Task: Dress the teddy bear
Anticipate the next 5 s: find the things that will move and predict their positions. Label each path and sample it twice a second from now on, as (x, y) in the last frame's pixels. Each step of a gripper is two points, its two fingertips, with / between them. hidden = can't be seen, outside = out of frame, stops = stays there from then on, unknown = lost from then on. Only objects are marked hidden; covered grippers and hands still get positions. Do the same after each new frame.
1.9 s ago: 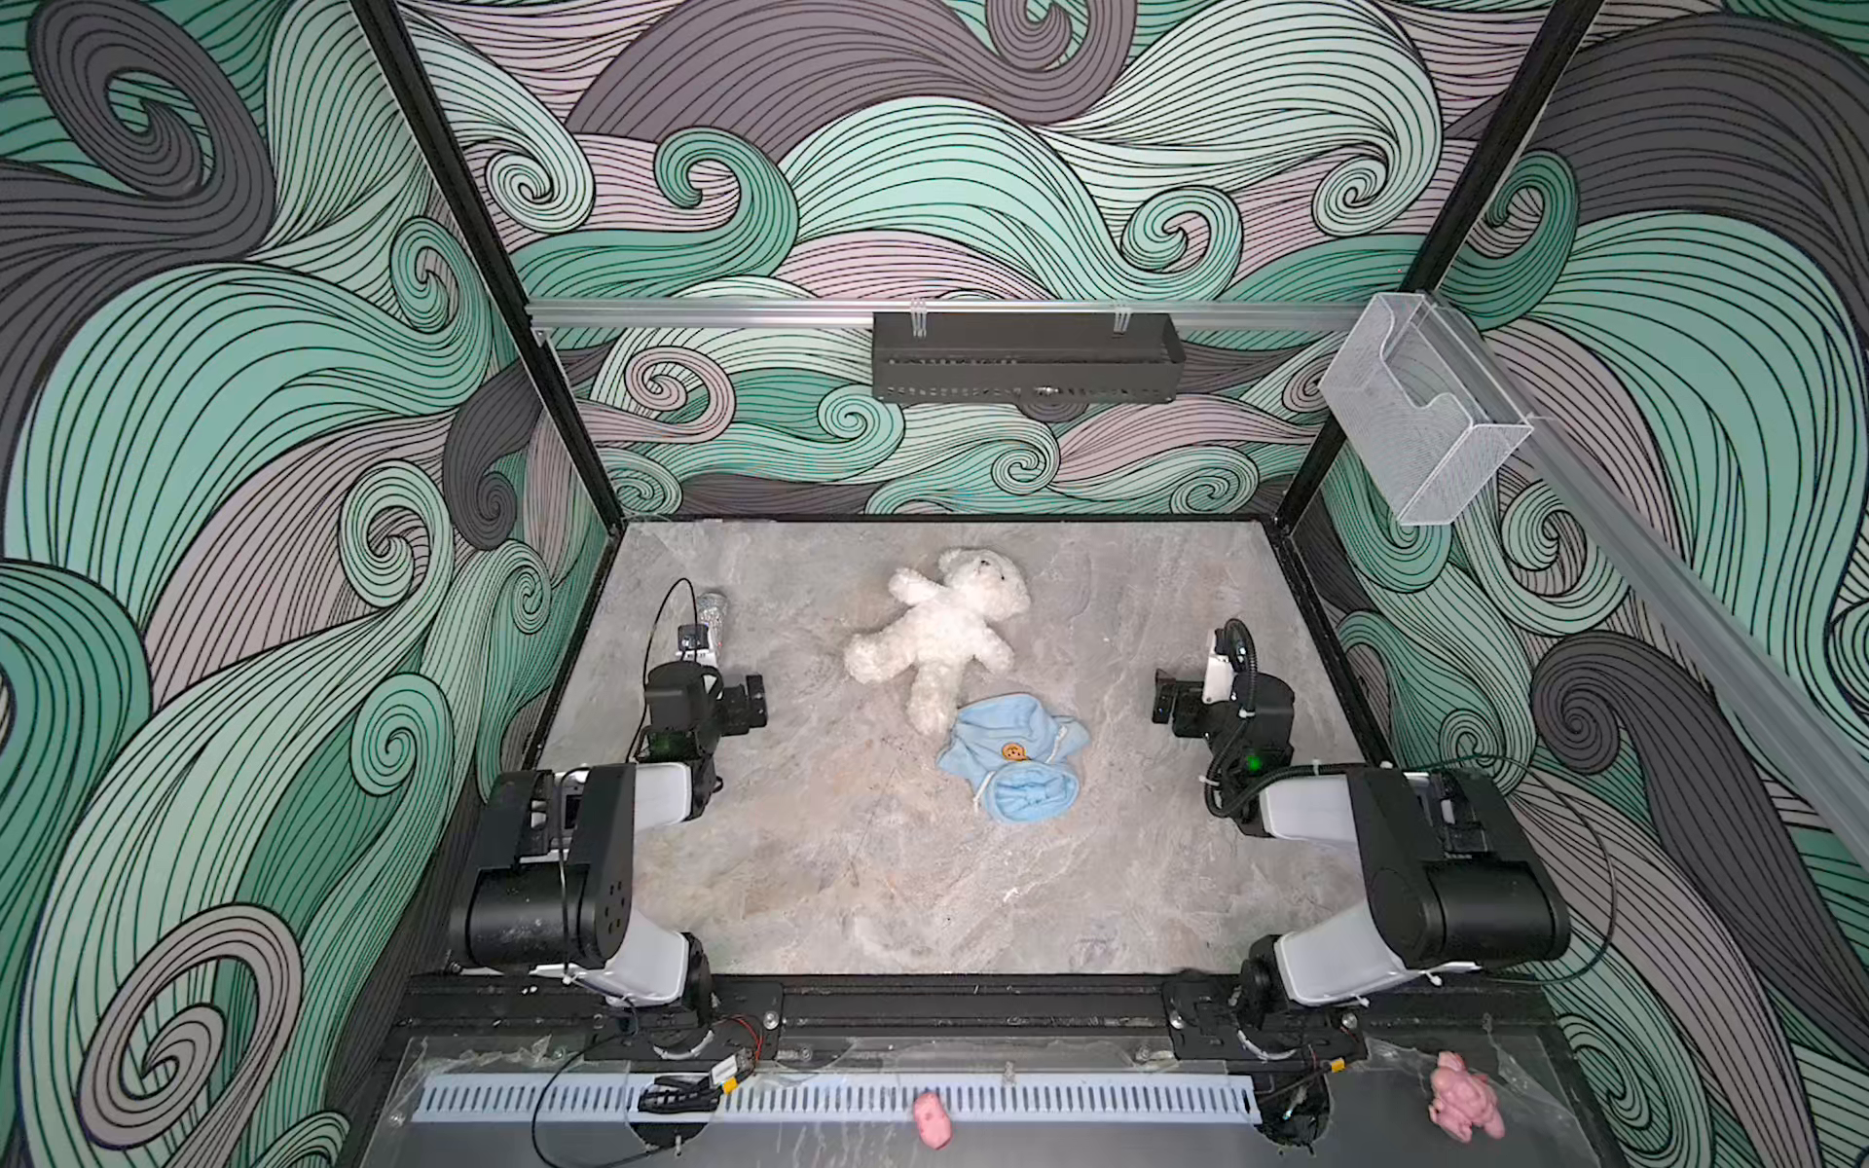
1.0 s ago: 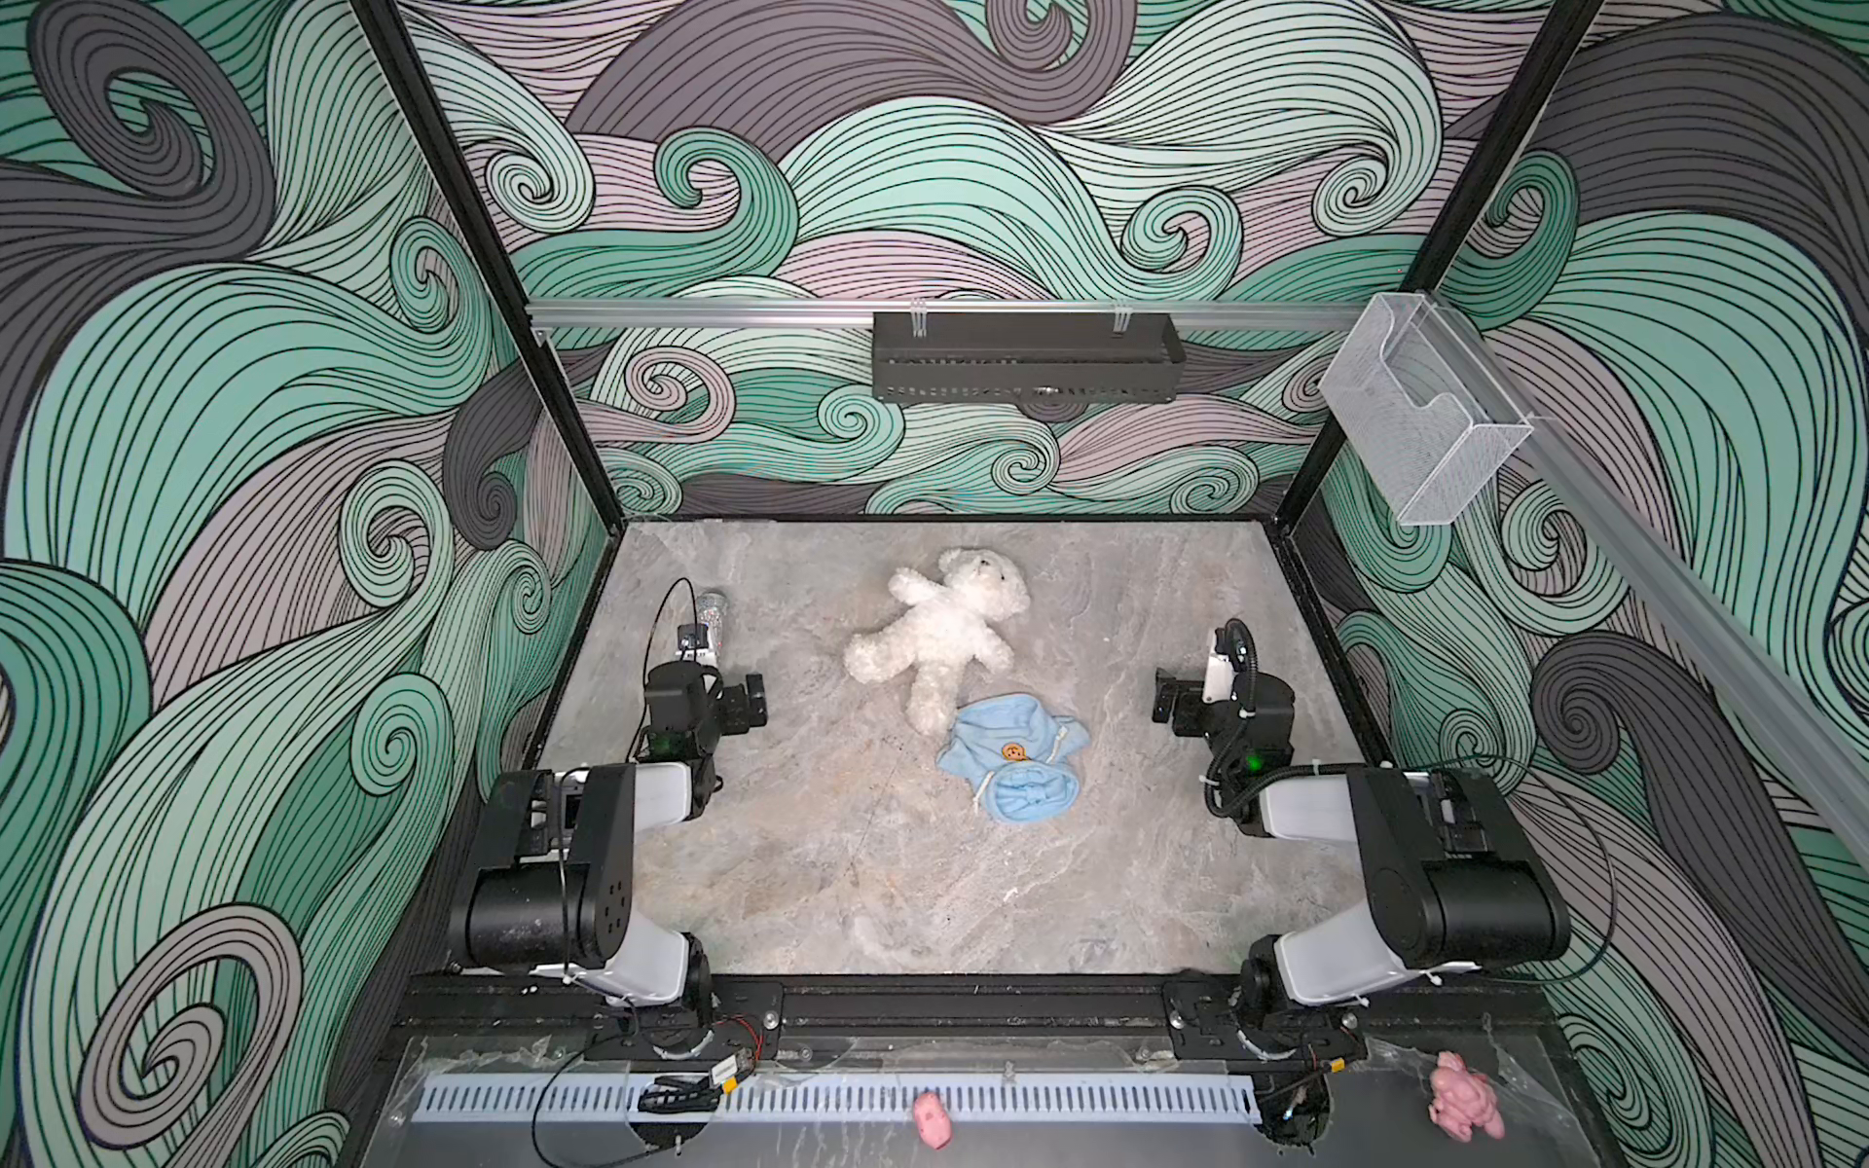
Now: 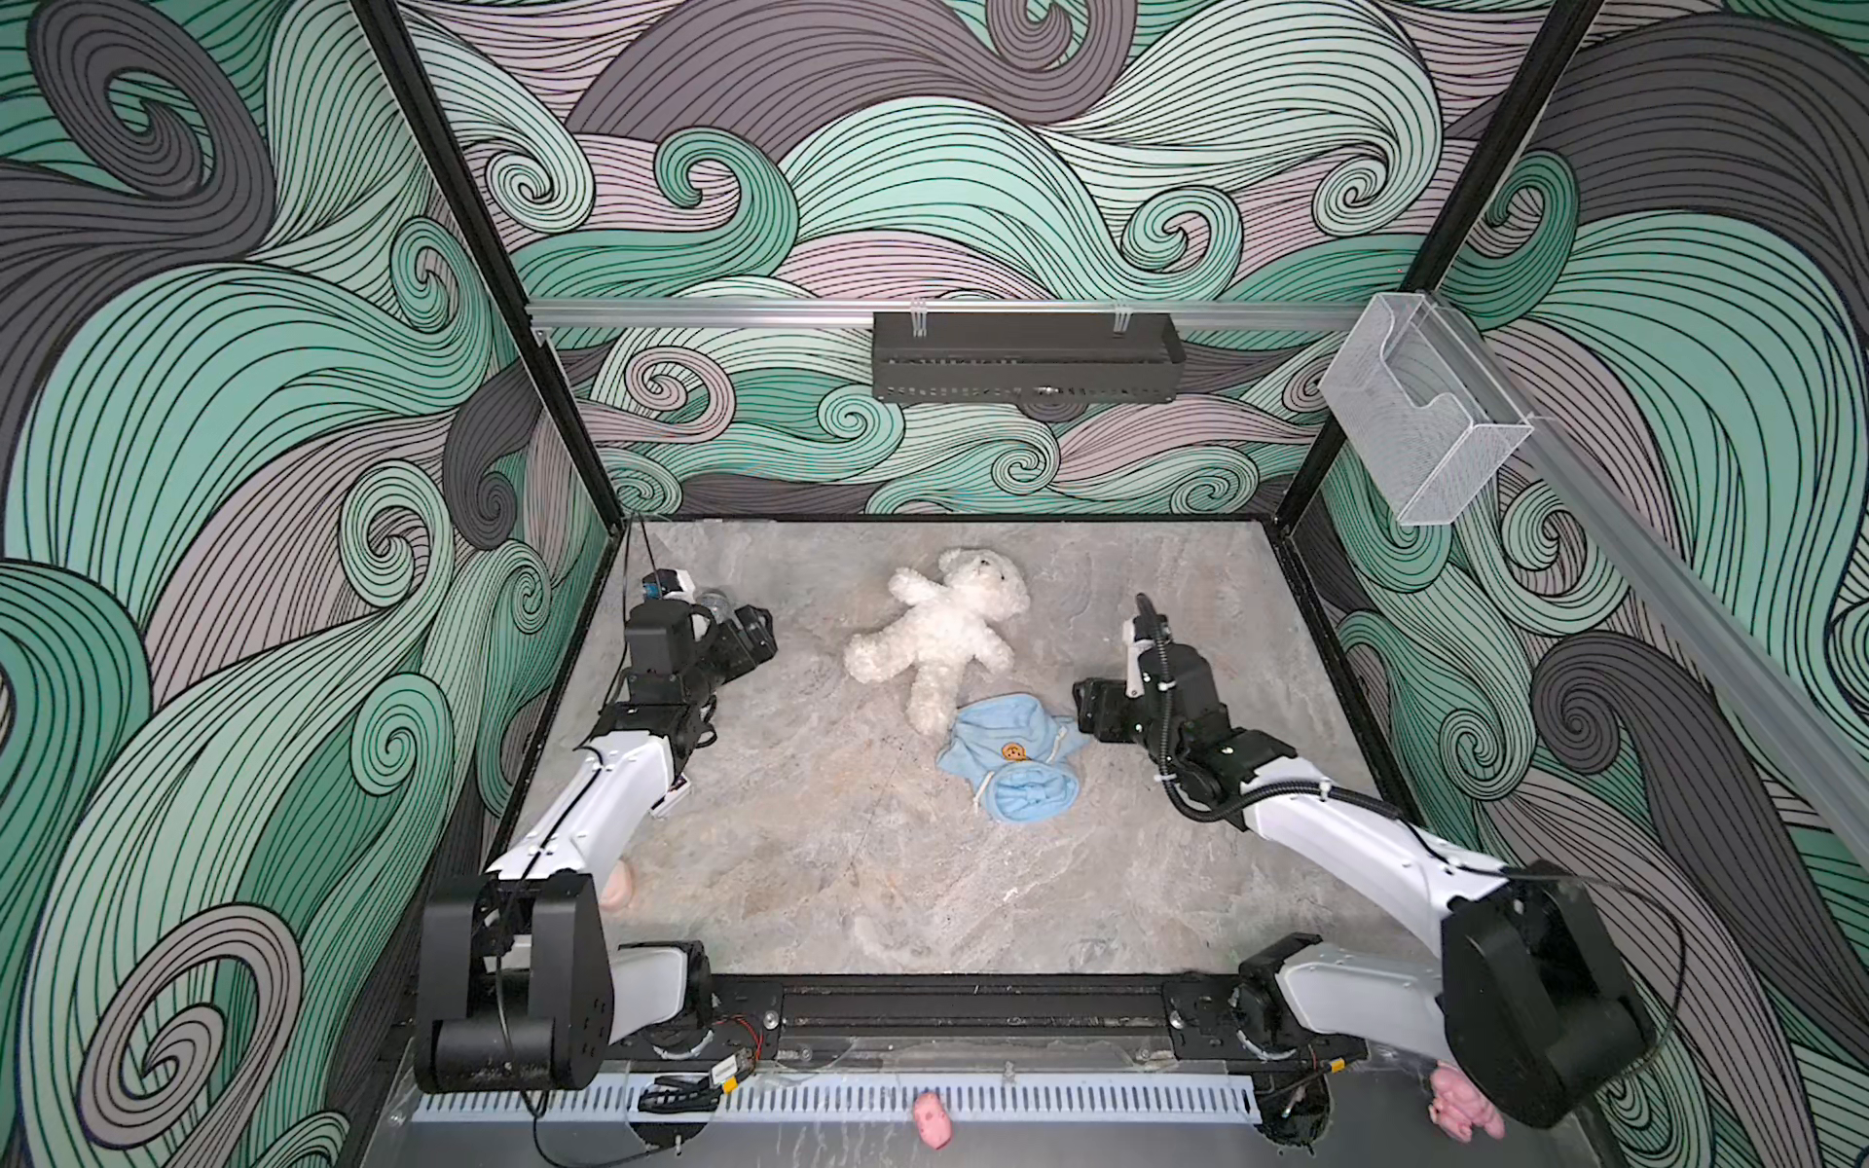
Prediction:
white teddy bear: (943, 628) (943, 628) (943, 628) (943, 628) (943, 628) (944, 628) (947, 628) (996, 647) (1090, 686) (1105, 690) (1107, 692)
small light blue hoodie: (1013, 756) (1013, 756) (995, 789) (993, 791) (991, 791) (967, 792) (927, 803) (893, 790) (867, 751) (866, 721) (870, 721)
robot's left gripper: (719, 643)/(771, 617) (782, 685)/(834, 665) (885, 689)/(929, 700) (972, 715)/(996, 749) (992, 732)/(997, 739) (942, 759)/(943, 759) (870, 776)/(871, 776) (838, 768)/(840, 768) (842, 697)/(844, 698) (808, 693)/(853, 695) (871, 719)/(896, 724)
robot's right gripper: (1075, 691)/(1125, 694) (1028, 717)/(1049, 715) (1029, 770)/(1030, 769) (1017, 743)/(1018, 743) (1018, 746)/(1019, 746) (1016, 711)/(1066, 699) (926, 685)/(985, 684) (982, 705)/(997, 705) (1099, 756)/(1125, 760) (1095, 725)/(1149, 727) (1084, 722)/(1139, 722)

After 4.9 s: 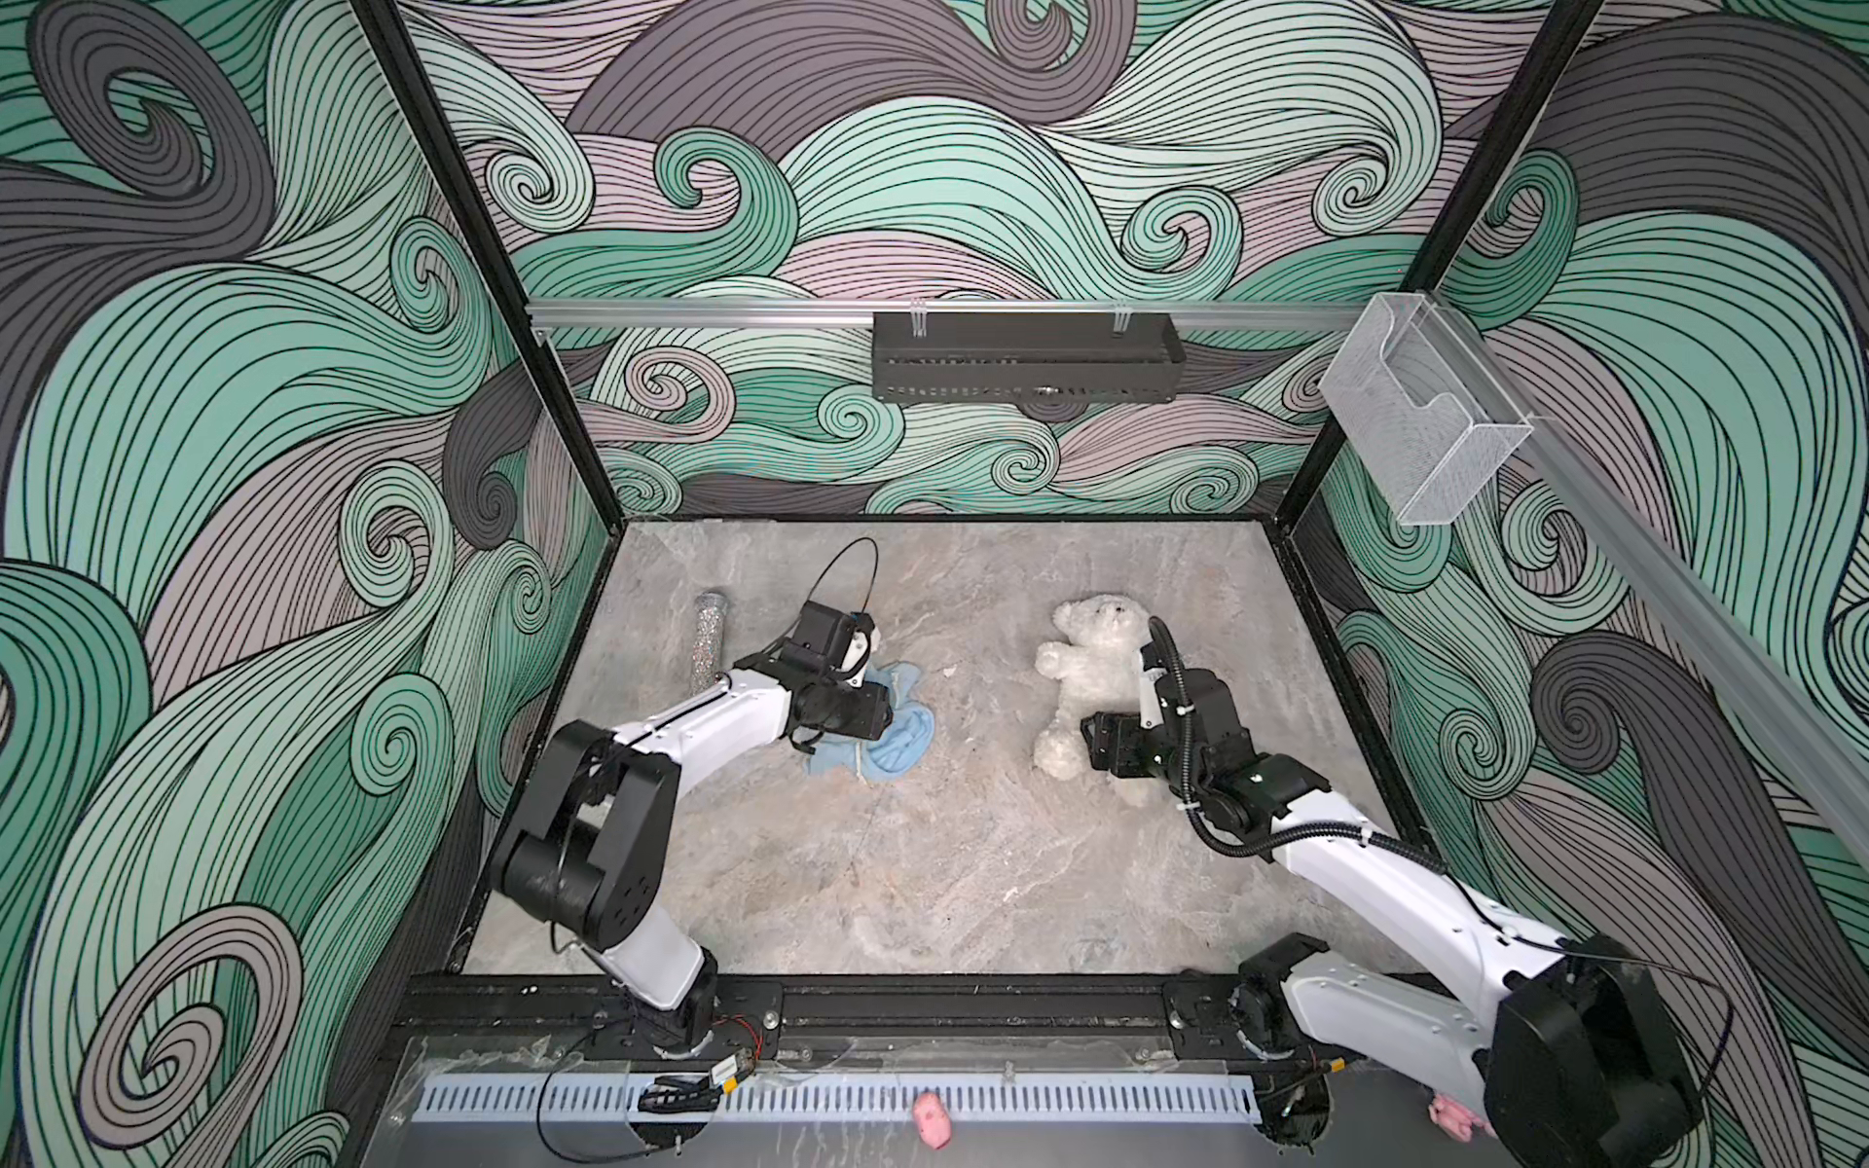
small light blue hoodie: (870, 721) (869, 721) (868, 721) (875, 721) (879, 723) (879, 724) (894, 718) (910, 718) stops
robot's right gripper: (1084, 724)/(1138, 725) (1085, 718)/(1141, 719) (964, 740)/(1011, 713) (909, 727)/(937, 711) (920, 708)/(921, 707) (914, 702)/(914, 702) (925, 722)/(946, 717) (952, 725)/(979, 720) (958, 679)/(1004, 664) (1103, 621)/(1169, 631) (1103, 635)/(1169, 645)

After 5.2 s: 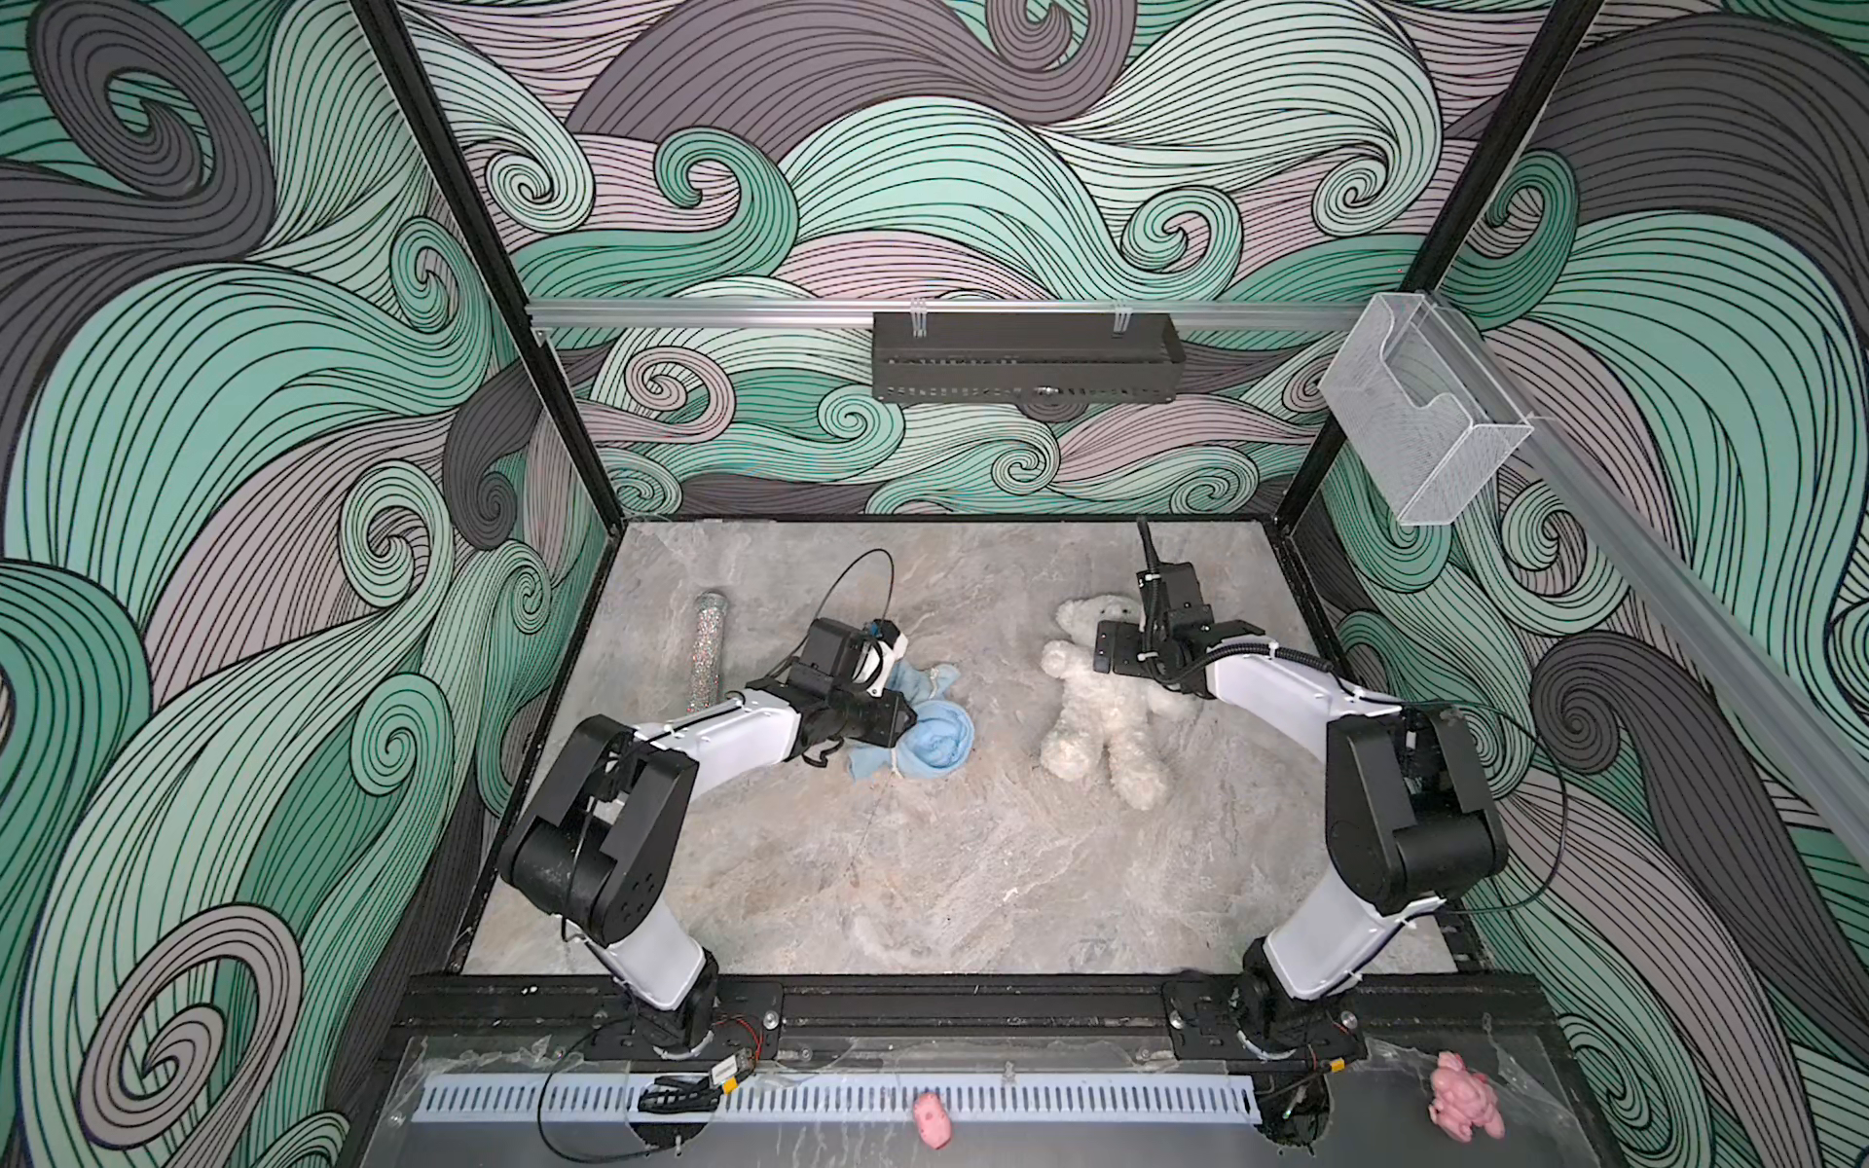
small light blue hoodie: (917, 724) (917, 724) (914, 724) (952, 736) (943, 736) (927, 742) (885, 751) (869, 749) (861, 724) (851, 710) (853, 707)
robot's left gripper: (905, 718)/(917, 721) (900, 708)/(932, 719) (909, 712)/(929, 720) (962, 718)/(983, 728) (917, 678)/(944, 680) (933, 690)/(934, 690) (853, 721)/(854, 721) (850, 719)/(851, 719) (845, 768)/(852, 765) (816, 769)/(861, 763) (763, 701)/(807, 681)
robot's right gripper: (1104, 649)/(1170, 658) (1105, 652)/(1170, 662) (1107, 656)/(1173, 665) (1107, 660)/(1174, 668) (1038, 670)/(1105, 653) (1039, 670)/(1106, 653) (923, 748)/(967, 719) (892, 762)/(905, 756) (873, 689)/(874, 689) (920, 694)/(948, 682) (851, 763)/(885, 749)

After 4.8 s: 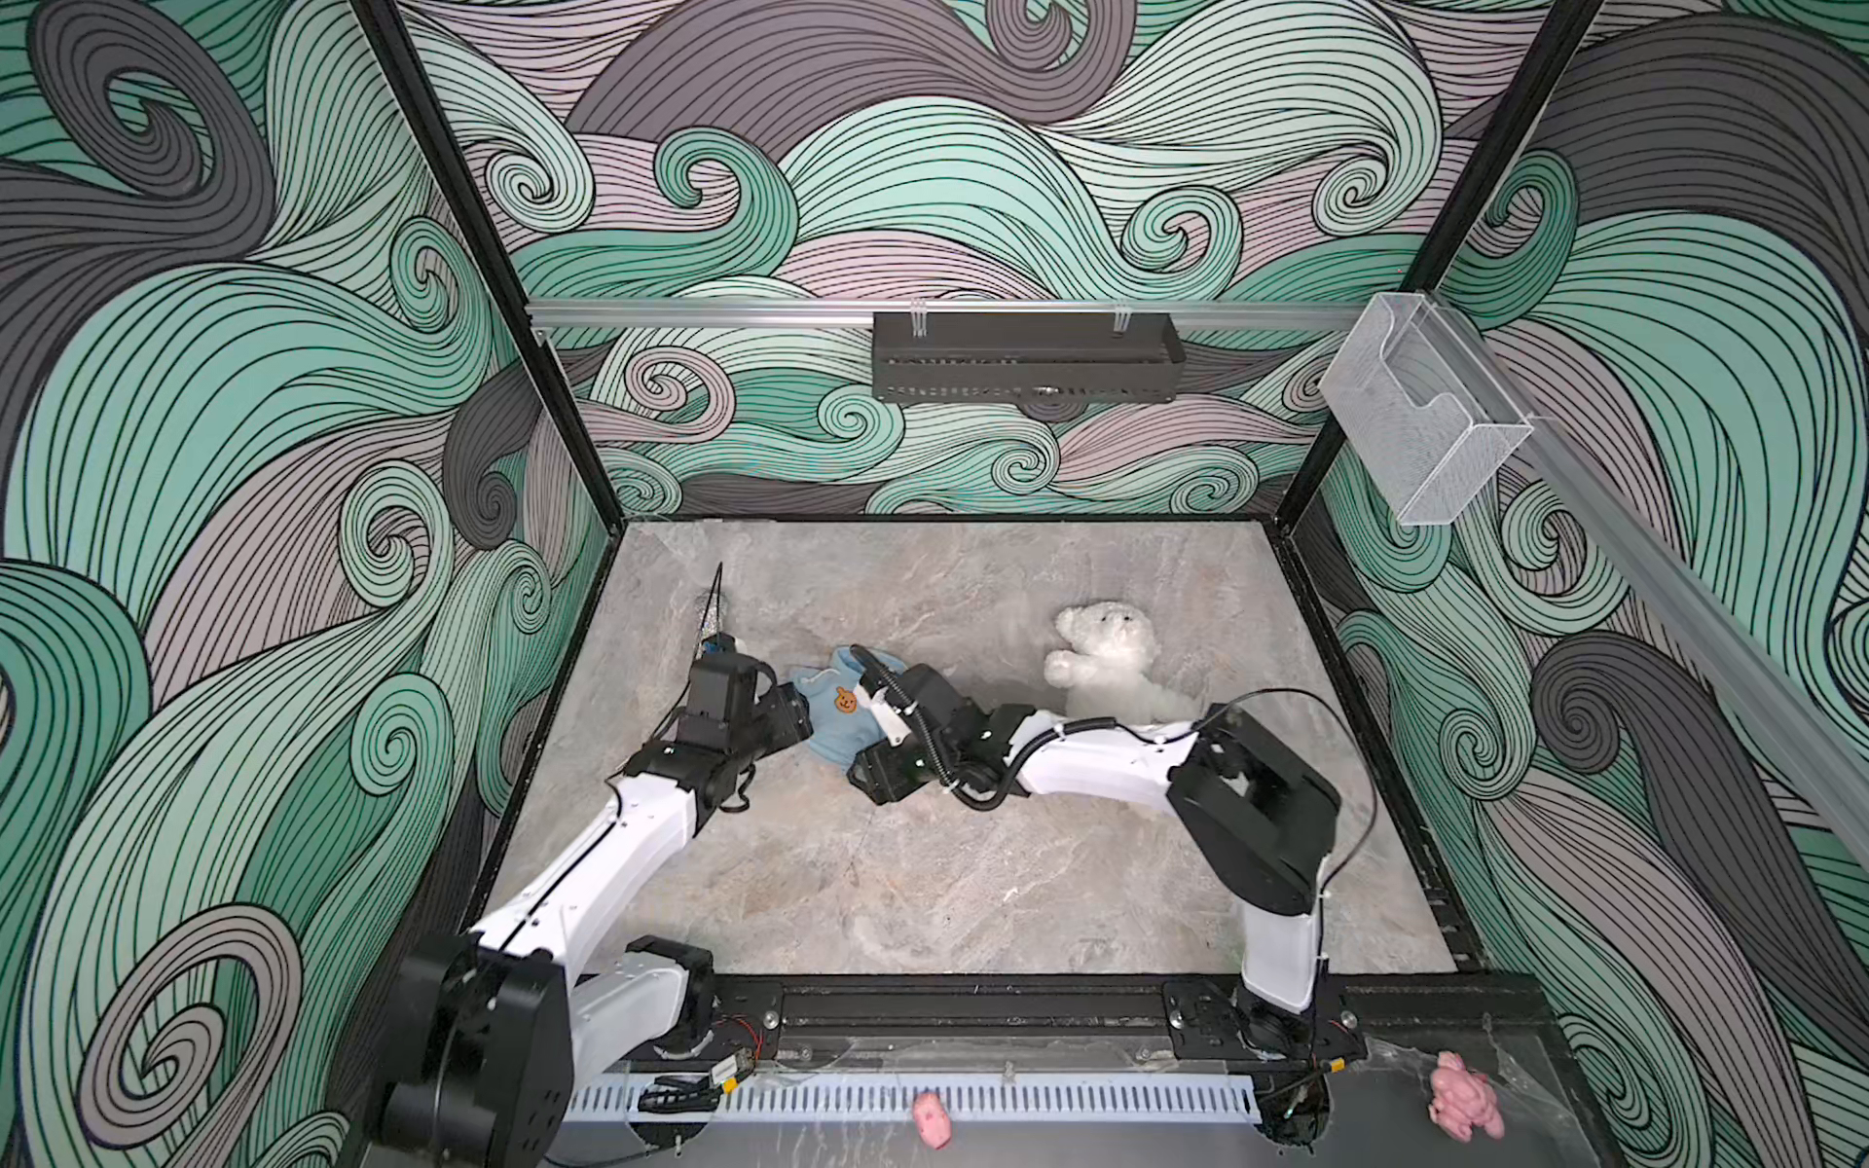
white teddy bear: (1110, 707) (1110, 707) (1110, 707) (1110, 707) (1110, 707) (1110, 707) (1110, 707) (1110, 707) (1094, 721) (1054, 783) (1054, 783)
small light blue hoodie: (844, 710) (867, 703) (906, 708) (922, 716) (922, 718) (923, 718) (916, 718) (901, 711) (889, 705) (870, 701) (870, 701)
robot's left gripper: (762, 719)/(806, 700) (775, 710)/(819, 694) (879, 700)/(918, 719) (904, 696)/(938, 733) (908, 693)/(936, 726) (912, 696)/(927, 712) (917, 697)/(921, 700) (892, 681)/(892, 681) (894, 683)/(895, 684) (862, 677)/(863, 677) (864, 678)/(865, 678)
robot's right gripper: (851, 775)/(886, 756) (896, 740)/(908, 736) (952, 712)/(955, 712) (957, 706)/(959, 706) (956, 708)/(958, 708) (957, 711)/(960, 711) (952, 701)/(971, 700) (1084, 622)/(1147, 630) (1092, 649)/(1148, 659) (1011, 727)/(1064, 708) (994, 738)/(1045, 712)

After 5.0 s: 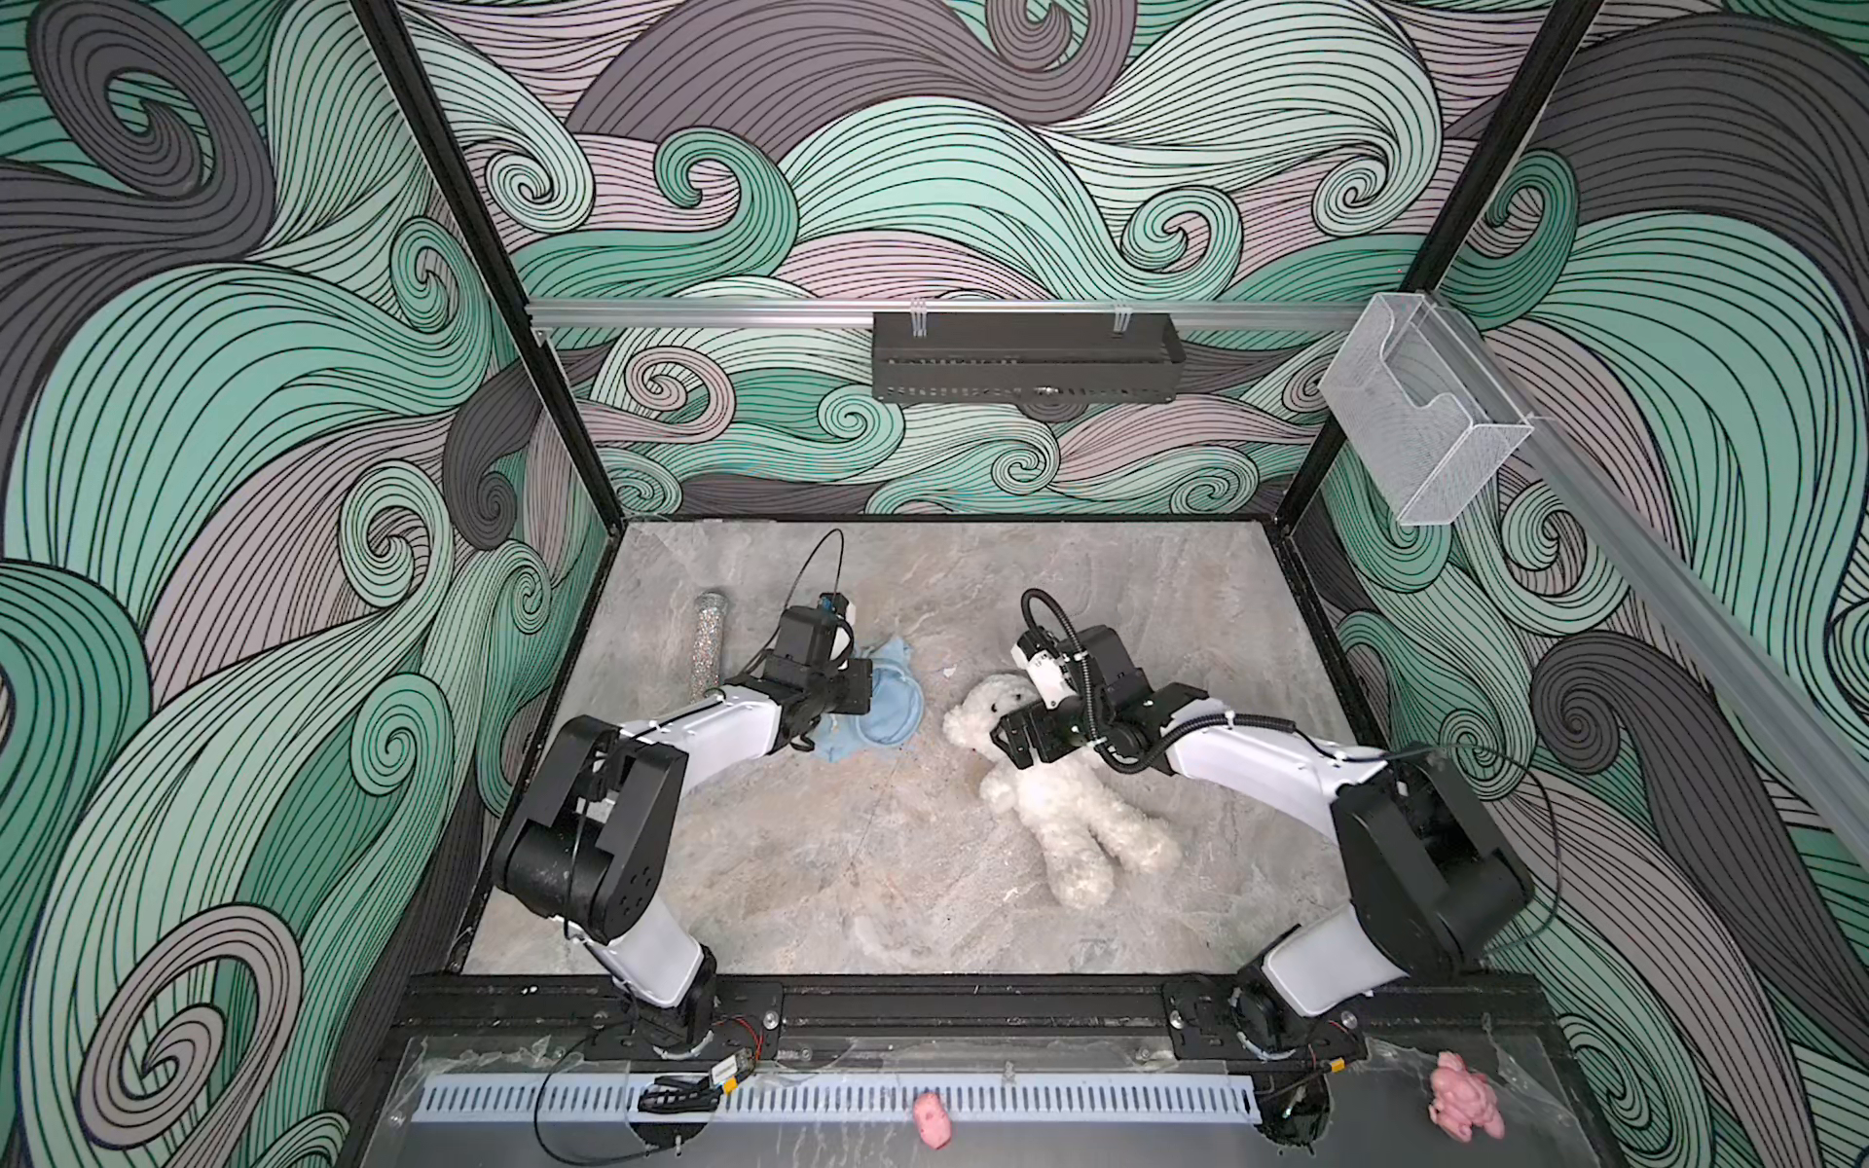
white teddy bear: (1054, 783) (1020, 796) (996, 800) (1008, 777) stops
small light blue hoodie: (870, 701) (875, 707) (878, 715) (879, 719) (890, 699) (895, 693) (895, 692) (902, 685) (914, 674) (913, 679) (896, 701)
robot's left gripper: (864, 678)/(865, 678) (878, 682)/(879, 682) (894, 689)/(895, 689) (909, 700)/(909, 700) (924, 695)/(925, 695) (931, 693)/(932, 693) (948, 672)/(949, 672) (963, 681)/(963, 680) (976, 691)/(976, 691) (972, 694)/(980, 693) (956, 689)/(979, 687)
robot's right gripper: (994, 738)/(1045, 712) (985, 754)/(996, 745) (928, 768)/(932, 760) (947, 734)/(954, 729) (949, 729)/(957, 724) (958, 710)/(966, 707) (940, 728)/(948, 723) (933, 722)/(939, 717) (932, 713)/(940, 709) (932, 719)/(940, 714) (945, 727)/(952, 720)

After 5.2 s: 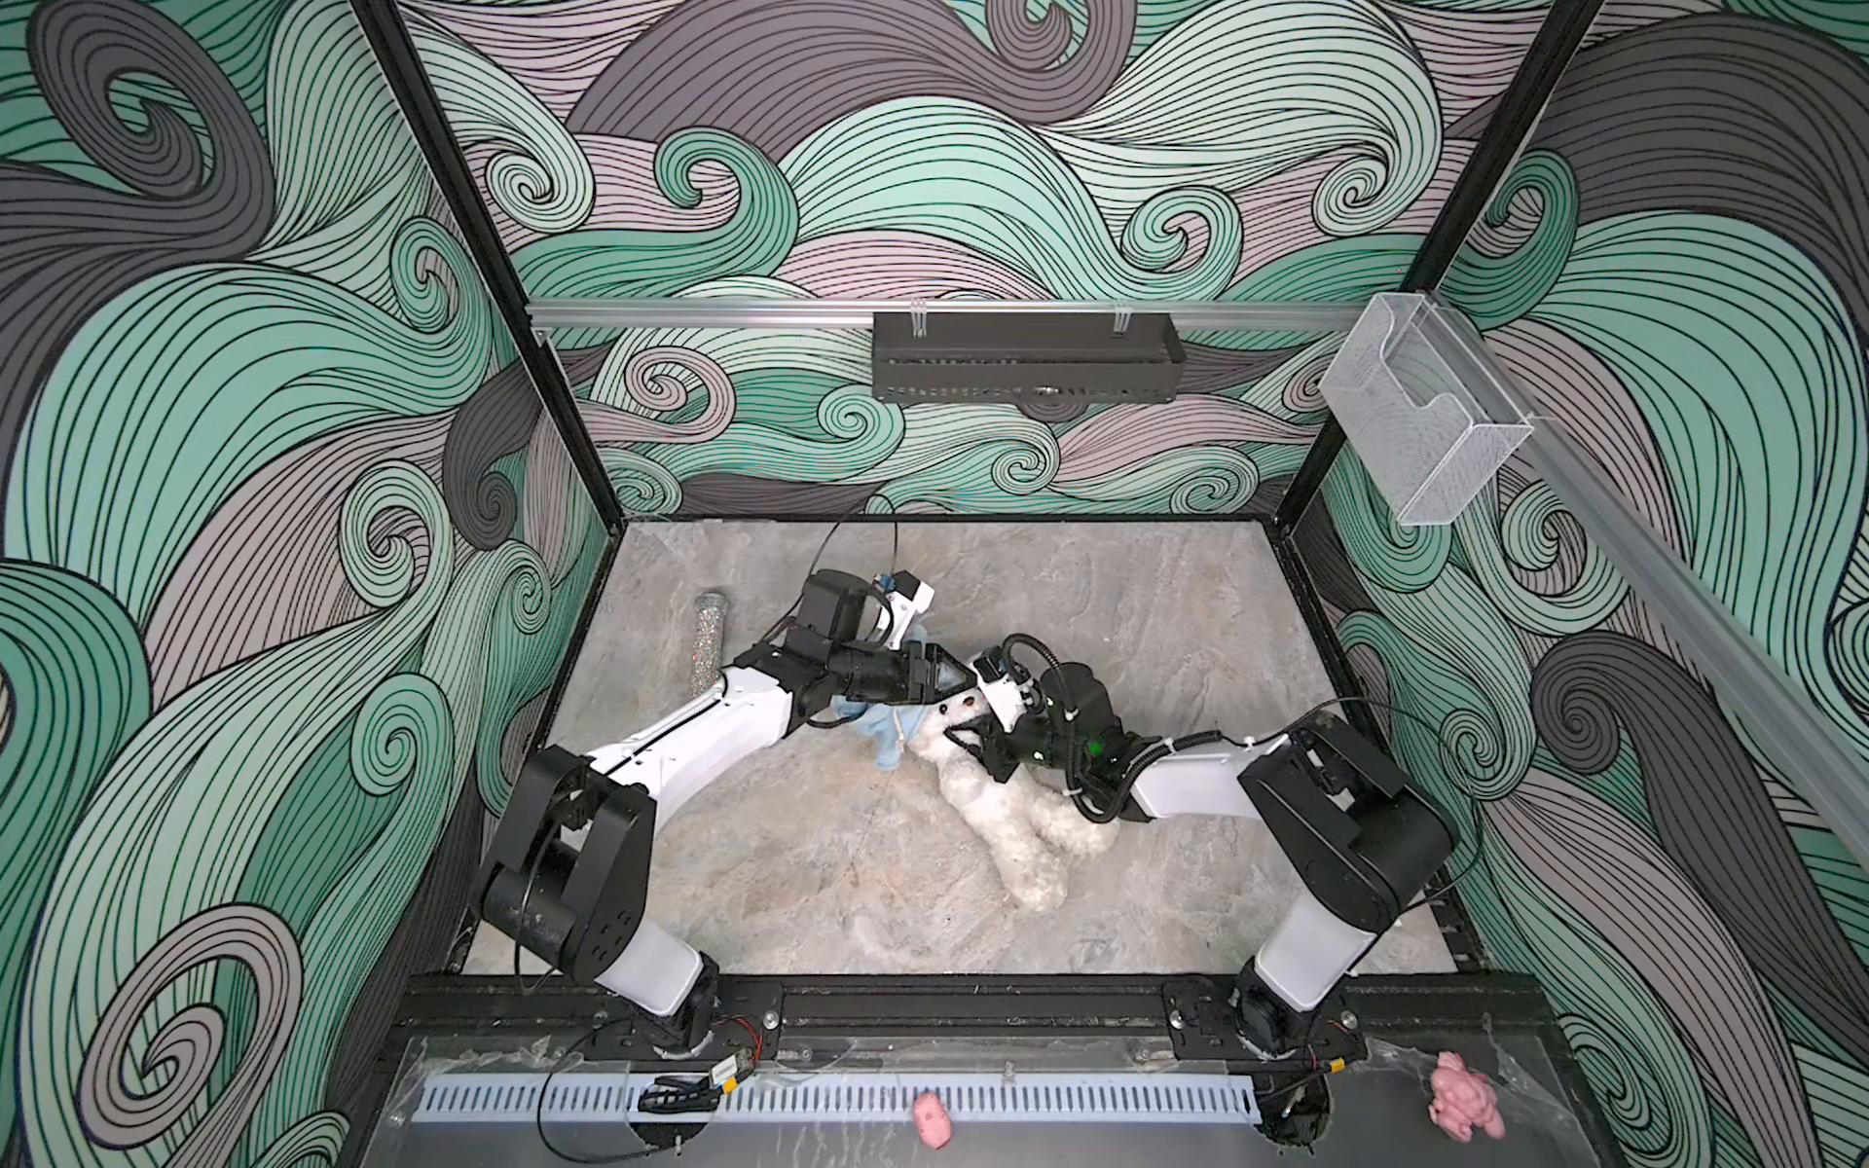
robot's left gripper: (951, 681)/(975, 680) (958, 690)/(963, 690) (977, 696)/(978, 696) (972, 706)/(991, 702) (950, 692)/(981, 692) (934, 689)/(968, 692) (945, 696)/(948, 696) (940, 694)/(941, 694) (937, 691)/(938, 691) (930, 695)/(931, 695) (951, 694)/(952, 694)
robot's right gripper: (945, 729)/(950, 723) (942, 733)/(950, 724) (931, 725)/(942, 712) (933, 729)/(944, 715) (935, 731)/(945, 716) (936, 731)/(945, 719) (942, 738)/(956, 721) (958, 751)/(998, 713) (951, 748)/(964, 736) (962, 749)/(965, 743) (941, 736)/(944, 732)

